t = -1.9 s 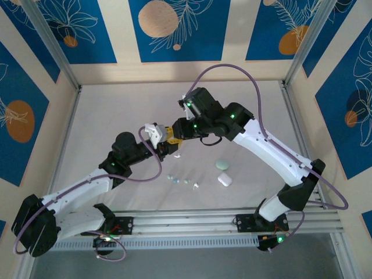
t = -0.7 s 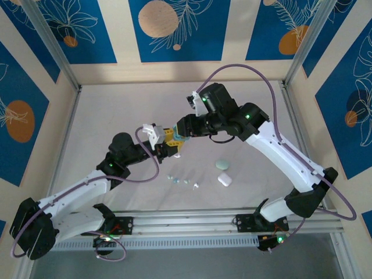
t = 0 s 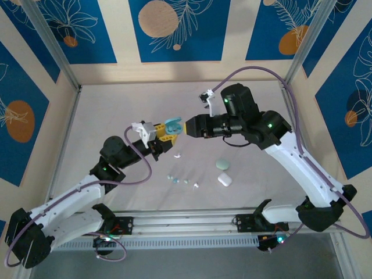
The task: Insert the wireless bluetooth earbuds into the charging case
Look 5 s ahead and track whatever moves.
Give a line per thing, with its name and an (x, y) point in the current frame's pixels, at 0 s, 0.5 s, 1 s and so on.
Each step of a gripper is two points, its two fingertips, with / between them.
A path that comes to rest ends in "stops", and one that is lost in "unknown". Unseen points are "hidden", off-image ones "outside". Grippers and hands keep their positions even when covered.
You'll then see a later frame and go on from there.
blue charging case: (173, 127) (160, 126) (154, 129) (149, 131) (151, 131) (153, 131) stops
robot's left gripper: (172, 128)/(176, 134) (159, 128)/(163, 133) (151, 129)/(156, 135) (148, 131)/(153, 137) (149, 132)/(154, 138) (151, 131)/(155, 137) stops
robot's right gripper: (184, 128)/(191, 128) (201, 146)/(208, 147) (179, 170)/(186, 169) (175, 172)/(181, 170) (173, 178)/(179, 176) (171, 183)/(177, 181) (172, 185)/(178, 182) (174, 187)/(180, 184) (174, 183)/(180, 180) (175, 181)/(181, 178) (177, 183)/(183, 180)

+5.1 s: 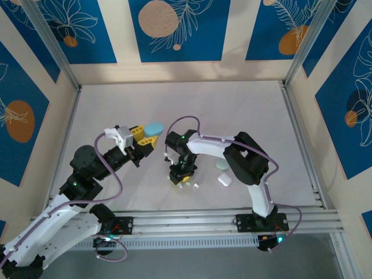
blue charging case: (153, 129) (153, 129) (153, 129) (156, 129) (164, 130) (174, 136) (177, 138) (177, 138) (178, 138) stops
blue earbud: (181, 185) (180, 186) (179, 186) (181, 177) (190, 159) (190, 152) (187, 148) (185, 146) (185, 144) (184, 140) (184, 137)
robot's left gripper: (151, 129)/(156, 135) (151, 129)/(156, 135) (151, 129)/(156, 135) (153, 129)/(158, 135) (162, 130)/(167, 135) (173, 137)/(177, 142) (175, 137)/(178, 143) (176, 139)/(179, 144) stops
robot's right gripper: (177, 185)/(182, 182) (177, 187)/(182, 185) (176, 185)/(179, 183) (178, 177)/(181, 176) (189, 152)/(192, 152) (189, 148)/(192, 147) (185, 145)/(188, 144) (183, 142)/(186, 142) (183, 141)/(186, 141) (184, 138)/(187, 138) (185, 132)/(187, 132)

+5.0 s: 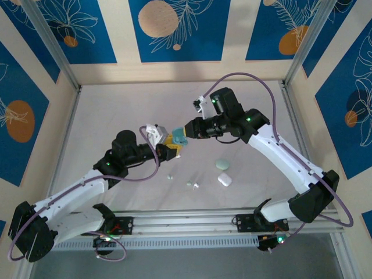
blue charging case: (180, 137) (180, 135) (180, 133) (180, 133) (180, 134) (180, 136) (180, 136) (181, 136) (182, 135) (188, 133) (198, 130)
robot's left gripper: (178, 140)/(181, 146) (178, 138)/(181, 143) (178, 137)/(181, 143) (178, 135)/(181, 141) (178, 135)/(181, 141) (178, 135)/(181, 142) (178, 136)/(181, 142) (178, 135)/(181, 141) (179, 134)/(183, 141) (174, 131)/(182, 146) (151, 131)/(164, 144)
robot's right gripper: (185, 132)/(187, 132) (183, 133)/(186, 133) (181, 135)/(185, 134) (183, 135)/(189, 133) (189, 127)/(196, 126) (178, 129)/(185, 129) (180, 139)/(186, 140) (179, 138)/(182, 141) (179, 136)/(180, 139) (189, 129)/(190, 132) (196, 129)/(198, 132)

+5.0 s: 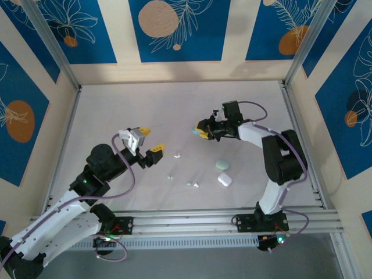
white charging case: (225, 180) (225, 180) (225, 180) (225, 180) (225, 180) (223, 180) (223, 180) (223, 180) hidden (202, 153) (198, 153)
robot's left gripper: (151, 131)/(164, 144) (149, 134)/(163, 146) (149, 134)/(163, 145) (150, 134)/(164, 145) (153, 134)/(167, 145) (153, 134)/(167, 144) (155, 133)/(168, 143) (155, 133)/(168, 143) (157, 134)/(170, 143) (171, 137)/(181, 143) (188, 142)/(194, 148)
robot's right gripper: (196, 129)/(198, 132) (192, 128)/(194, 131) (196, 132)/(202, 137) (214, 136)/(222, 141) (224, 164)/(232, 170) (220, 171)/(229, 176) (218, 178)/(229, 181) (218, 183)/(229, 183) (214, 180)/(223, 178) (201, 160)/(207, 153) (195, 158)/(200, 150)

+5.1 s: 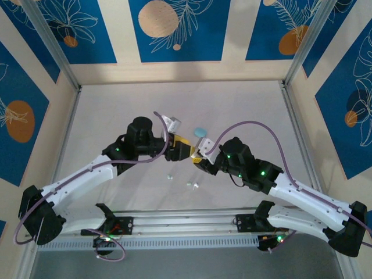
white charging case: (197, 152) (198, 151) (194, 148) (190, 146) (189, 144) (189, 141) (189, 138) stops
robot's left gripper: (189, 144)/(195, 149) (195, 149)/(198, 152) (196, 148)/(199, 150) (189, 146)/(191, 149) (188, 140)/(189, 144) (189, 140)/(190, 144) (188, 137)/(190, 141) (187, 134)/(189, 139) (188, 133)/(192, 140) (189, 133)/(192, 140) (189, 136)/(191, 140)
robot's right gripper: (194, 158)/(199, 149) (194, 155)/(199, 147) (195, 153)/(200, 144) (203, 148)/(210, 139) (199, 141)/(202, 136) (192, 139)/(195, 136) (188, 131)/(190, 137) (188, 129)/(189, 136) (189, 129)/(190, 136) (189, 129)/(190, 136) (193, 130)/(195, 138)

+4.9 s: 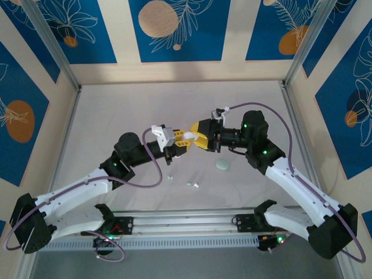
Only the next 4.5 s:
white charging case: (190, 136) (187, 137) (187, 137) (188, 138) (176, 136) (154, 133) (155, 134) stops
robot's left gripper: (190, 135)/(191, 140) (186, 138)/(188, 141) (187, 139)/(188, 143) (189, 141)/(190, 145) (179, 138)/(181, 142) (156, 138)/(158, 141) (156, 139)/(159, 142) (156, 139)/(159, 142) stops
robot's right gripper: (191, 129)/(192, 137) (200, 138)/(205, 137) (195, 140)/(201, 137) (197, 129)/(204, 128) (207, 121)/(214, 121) (195, 152)/(202, 154) (194, 180)/(203, 182) (194, 184)/(203, 186) stops

